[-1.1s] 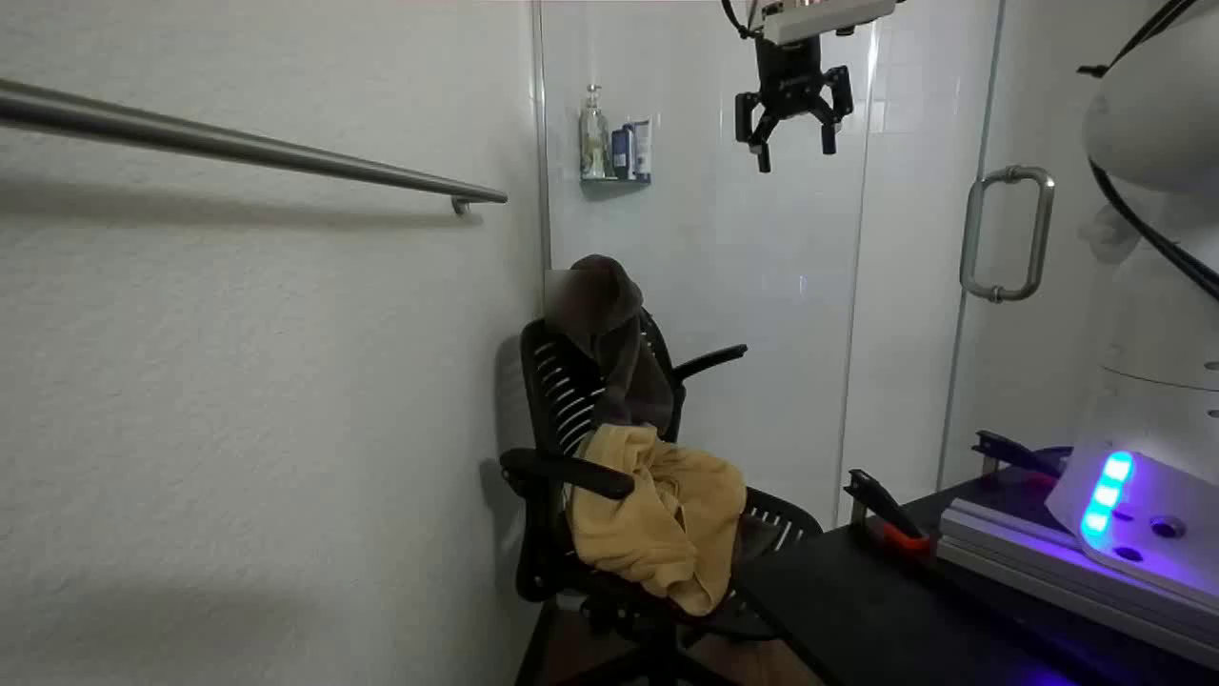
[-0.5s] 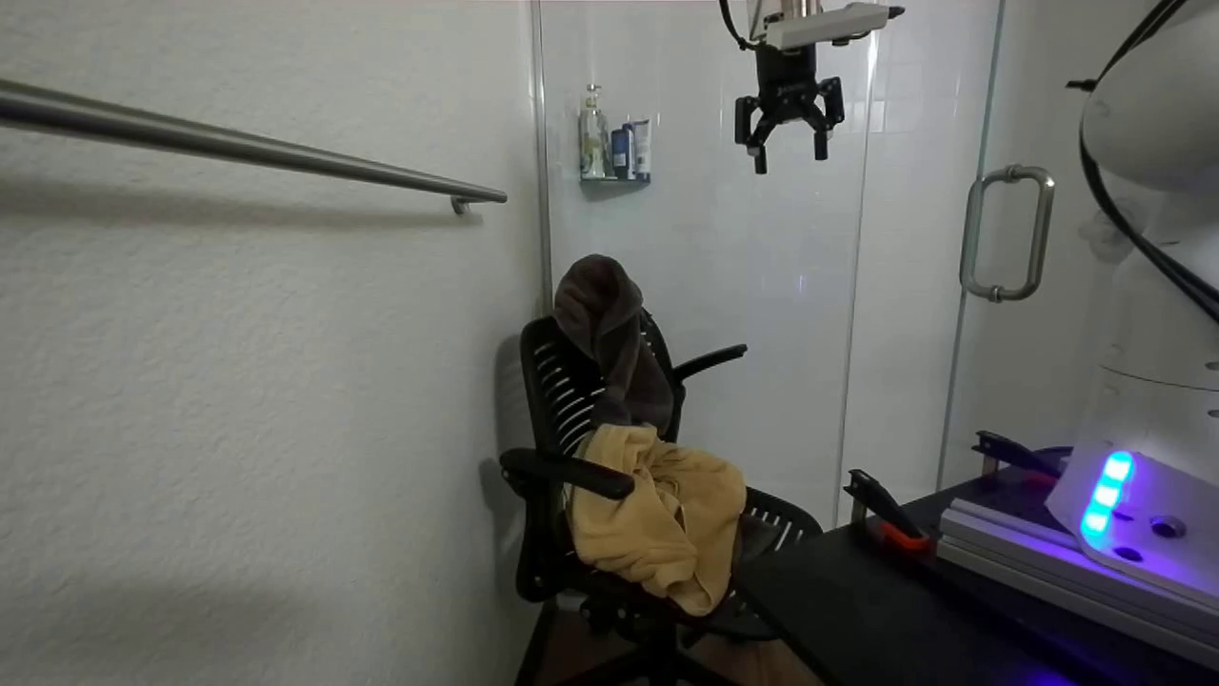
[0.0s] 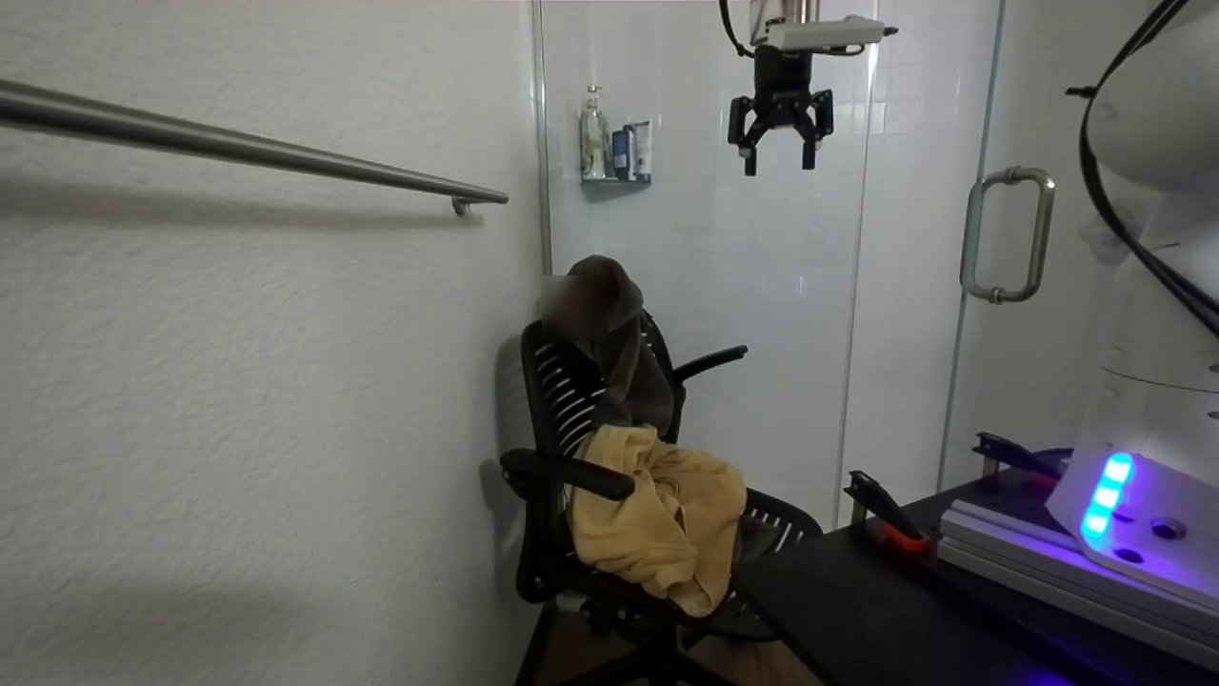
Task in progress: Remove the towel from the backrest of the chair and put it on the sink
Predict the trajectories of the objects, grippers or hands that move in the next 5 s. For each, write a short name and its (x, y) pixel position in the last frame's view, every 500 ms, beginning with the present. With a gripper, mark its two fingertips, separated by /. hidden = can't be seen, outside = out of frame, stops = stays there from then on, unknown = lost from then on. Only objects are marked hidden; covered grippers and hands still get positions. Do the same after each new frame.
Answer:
gripper: (804, 167)/(753, 174) (774, 179)/(732, 179) (725, 198)/(691, 207) (730, 204)/(693, 214) (737, 239)/(703, 252) (663, 214)/(634, 224) (667, 226)/(638, 235) (673, 261)/(648, 267) (642, 267)/(623, 268) (641, 273)/(623, 273) (638, 290)/(622, 290)

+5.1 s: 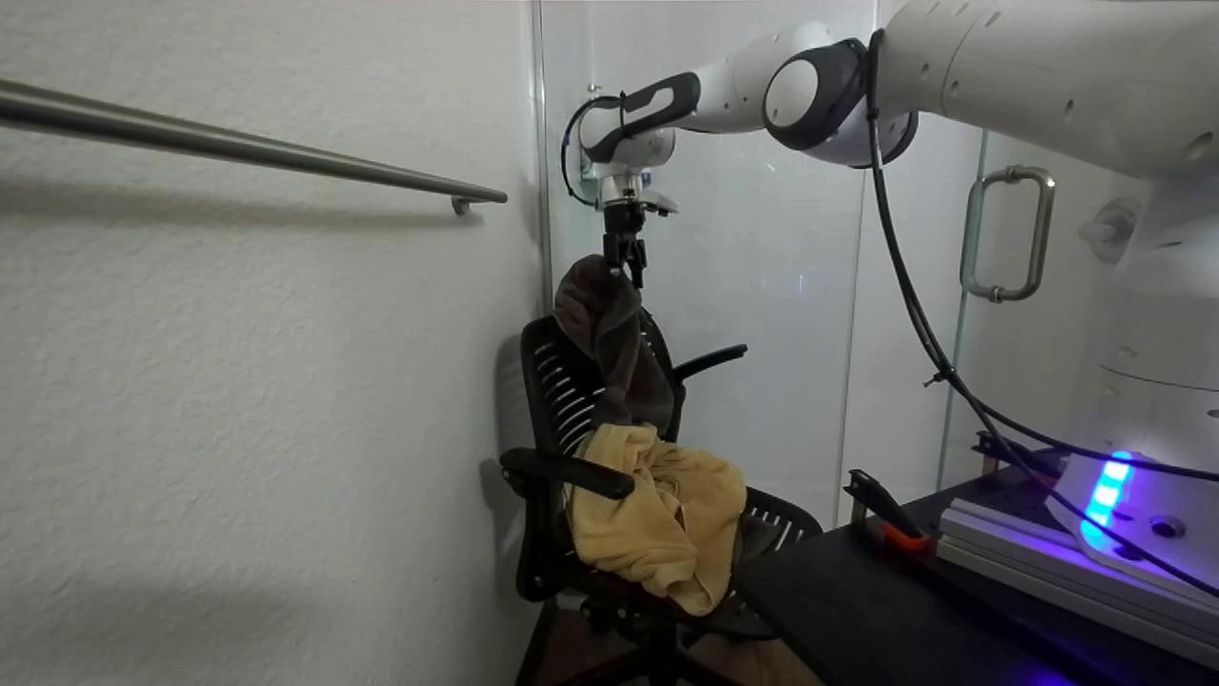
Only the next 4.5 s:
dark brown towel: (615, 341) (615, 341) (614, 340) (612, 333) (608, 314) (611, 278) (632, 255) (647, 288) (654, 352) (662, 417)
gripper: (637, 289)/(621, 290) (632, 287)/(620, 291) (626, 291)/(623, 292) (623, 276)/(621, 277) (616, 233)/(614, 234) (625, 168)/(622, 169) (656, 110)/(651, 111) (672, 97)/(667, 98) (694, 70)/(688, 71) (695, 117)/(677, 119)

